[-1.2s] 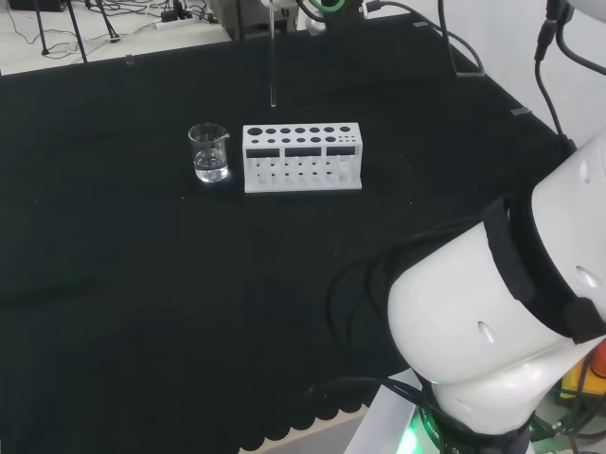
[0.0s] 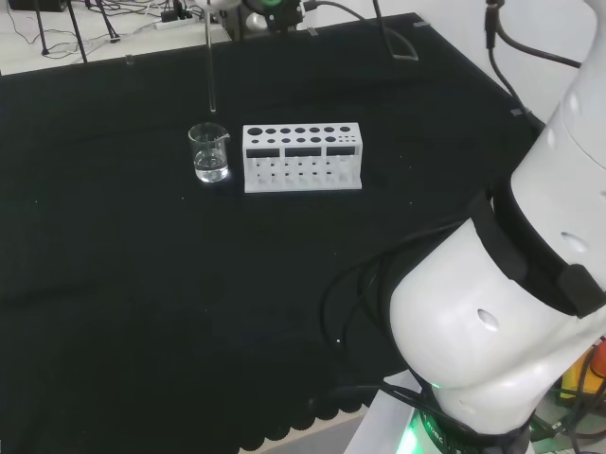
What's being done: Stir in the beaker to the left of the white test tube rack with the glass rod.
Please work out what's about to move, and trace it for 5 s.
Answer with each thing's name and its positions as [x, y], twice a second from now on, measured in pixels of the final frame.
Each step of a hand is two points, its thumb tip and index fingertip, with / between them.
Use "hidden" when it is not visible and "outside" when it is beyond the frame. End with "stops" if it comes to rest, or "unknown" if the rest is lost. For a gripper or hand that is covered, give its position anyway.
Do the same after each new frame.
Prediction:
glass stirring rod: [210, 53] [195, 63] [198, 73] [201, 87] [202, 102] [199, 100] [216, 102] [217, 111] [199, 109] [200, 110] [207, 112]
robot hand: [213, 5]/[204, 1] [197, 19]/[187, 14] [200, 27]/[190, 22] [202, 41]/[192, 36] [204, 59]/[193, 54] [201, 57]/[190, 52] [220, 59]/[210, 54] [219, 68]/[208, 63] [200, 65]/[188, 61] [200, 66]/[189, 61] [206, 69]/[195, 63]

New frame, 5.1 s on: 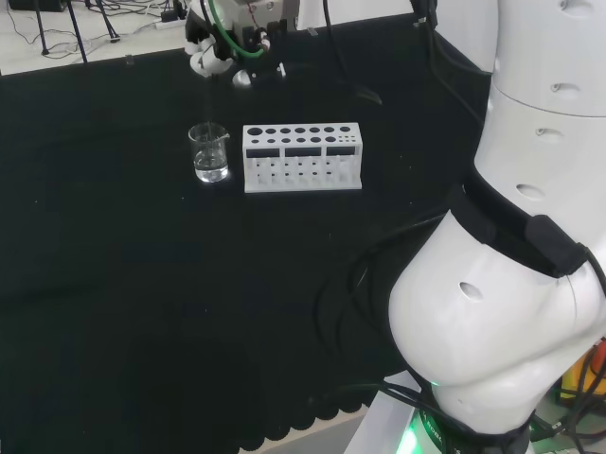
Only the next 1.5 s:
glass stirring rod: [208, 113] [197, 108] [205, 106] [205, 111]

